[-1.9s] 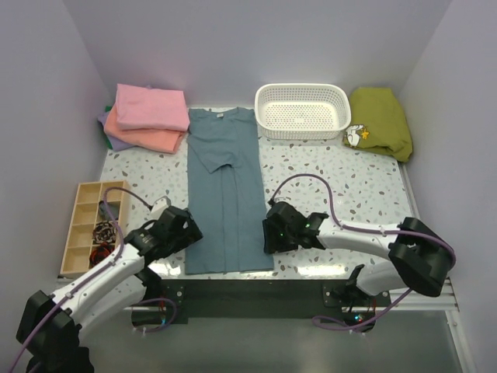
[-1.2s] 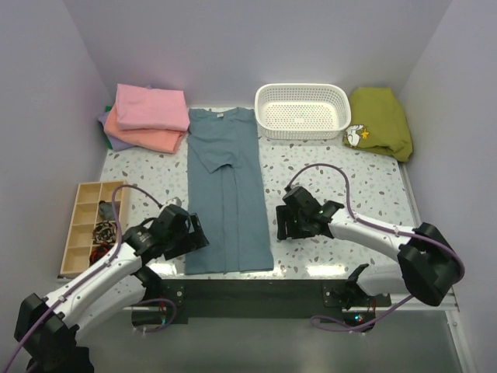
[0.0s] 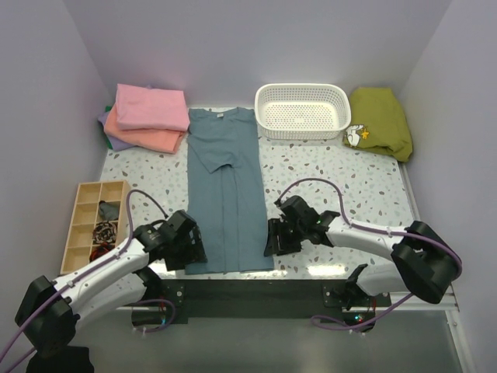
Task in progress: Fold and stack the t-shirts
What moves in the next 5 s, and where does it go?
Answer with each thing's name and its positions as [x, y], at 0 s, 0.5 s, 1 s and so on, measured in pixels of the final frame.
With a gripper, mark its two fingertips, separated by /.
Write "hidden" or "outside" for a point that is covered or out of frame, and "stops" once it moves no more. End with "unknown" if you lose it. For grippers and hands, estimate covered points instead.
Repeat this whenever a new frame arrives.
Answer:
robot's left gripper: [185, 267]/[206, 260] [193, 265]/[200, 262] [196, 263]/[197, 263] [200, 240]/[202, 239] [197, 208]/[201, 206] [201, 224]/[211, 221] [197, 251]/[209, 248] [195, 257]/[207, 254] [204, 264]/[214, 261] [217, 268]/[218, 268] [203, 272]/[203, 272]
robot's right gripper: [264, 254]/[276, 254] [264, 260]/[271, 260] [268, 256]/[268, 256] [261, 228]/[261, 228] [258, 195]/[258, 195] [261, 208]/[261, 208] [266, 238]/[266, 238] [279, 261]/[289, 259] [276, 251]/[286, 249] [271, 258]/[281, 256] [273, 260]/[283, 259]

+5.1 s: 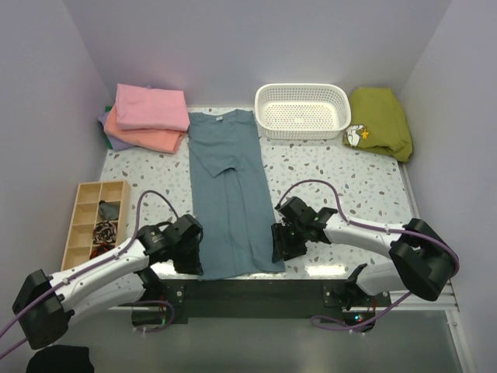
blue-gray t-shirt: [232, 196] [232, 196] [232, 196] [232, 196] [231, 196] [231, 196] [231, 196] [231, 196] [231, 192] [229, 185] [228, 174]
robot's left gripper: [201, 272]/[202, 272] [200, 271]/[201, 271] [201, 271]/[202, 271] [201, 272]/[203, 272] [203, 271]/[204, 271] [202, 272]/[204, 271] [202, 273]/[203, 273] [203, 273]/[204, 273] [206, 260]/[207, 260] [206, 244]/[207, 243] [204, 206]/[205, 206]
robot's right gripper: [273, 260]/[283, 259] [275, 263]/[285, 262] [266, 244]/[276, 243] [259, 265]/[268, 262] [258, 270]/[267, 265] [280, 258]/[294, 255] [268, 263]/[279, 264] [273, 268]/[273, 268] [273, 250]/[273, 250] [270, 223]/[270, 223] [263, 195]/[263, 195]

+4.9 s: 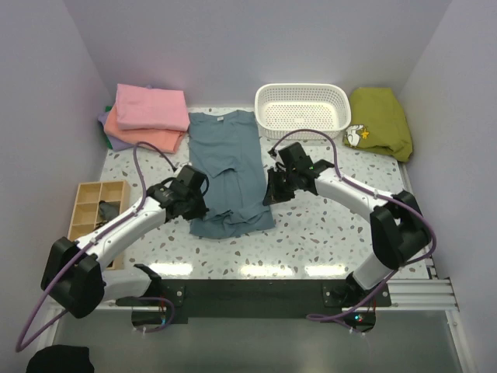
robot's left gripper: [203, 213]/[205, 213] [196, 197]/[197, 197] [180, 191]/[204, 183] [190, 177]/[213, 171] [202, 193]/[223, 187] [197, 191]/[219, 186] [191, 187]/[214, 183] [184, 182]/[207, 177] [180, 213]/[204, 208] [192, 217]/[212, 212] [198, 218]/[215, 215]
robot's right gripper: [265, 203]/[265, 203] [260, 187]/[260, 187] [261, 172]/[268, 172] [253, 171]/[261, 170] [239, 195]/[245, 194] [240, 175]/[247, 174] [249, 171]/[257, 171] [267, 176]/[277, 175] [275, 196]/[287, 195] [275, 204]/[287, 205] [265, 208]/[274, 210]

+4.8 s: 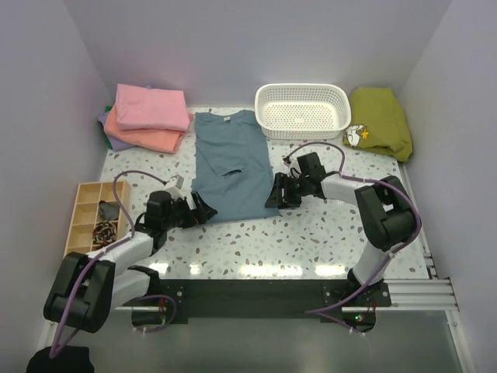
blue-gray t-shirt: [234, 169] [233, 171] [235, 176] [242, 195] [245, 201] [246, 189] [247, 180] [248, 173] stops
robot's left gripper: [198, 216]/[216, 212] [202, 226]/[208, 224] [206, 228]/[206, 228] [208, 249]/[208, 248] [201, 241]/[201, 240] [205, 220]/[205, 220] [214, 172]/[214, 172] [222, 152]/[222, 152] [189, 140]/[209, 131] [234, 153]/[249, 148] [229, 157]/[246, 154]
robot's right gripper: [266, 206]/[275, 208] [266, 212]/[272, 213] [272, 219]/[272, 219] [277, 243]/[277, 243] [282, 249]/[282, 249] [279, 216]/[279, 216] [280, 180]/[280, 180] [275, 154]/[278, 155] [298, 125]/[309, 126] [269, 156]/[278, 157] [268, 160]/[276, 161]

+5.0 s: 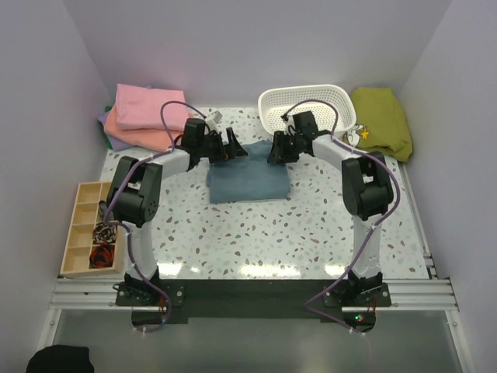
blue-gray t-shirt: [248, 172] [246, 169] [245, 168] [245, 168] [245, 168] [248, 170] [241, 162] [229, 148] [199, 130] [162, 111] [151, 109]
robot's left gripper: [230, 157]/[247, 154] [216, 149]/[236, 148] [195, 152]/[218, 148] [194, 153]/[217, 149] [200, 173]/[222, 170] [218, 171]/[236, 173] [236, 182]/[237, 182] [223, 159]/[224, 159] [195, 93]/[197, 93] [140, 97]/[142, 97] [125, 101]/[127, 101]
robot's right gripper: [268, 161]/[276, 161] [267, 156]/[276, 156] [276, 155]/[286, 155] [282, 155]/[293, 155] [277, 169]/[287, 170] [271, 168]/[280, 170] [269, 170]/[277, 171] [272, 175]/[281, 177] [271, 178]/[280, 180] [267, 176]/[276, 178] [261, 177]/[269, 178]

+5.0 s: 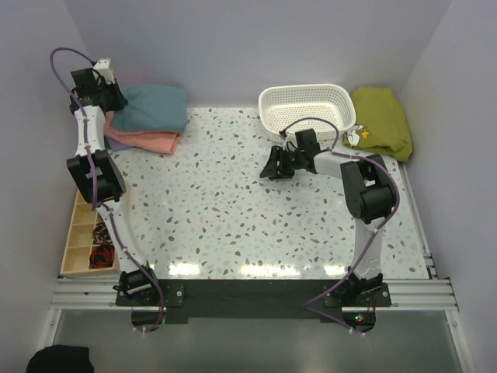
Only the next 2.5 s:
robot's left gripper: [123, 102]/[125, 101] [88, 97]/[115, 92] [169, 109]/[196, 113] [170, 163]/[195, 166] [167, 169]/[193, 170] unknown
robot's right gripper: [261, 177]/[269, 178] [263, 181]/[272, 182] [275, 177]/[297, 173] [300, 195]/[326, 193] [307, 194]/[333, 192] unknown

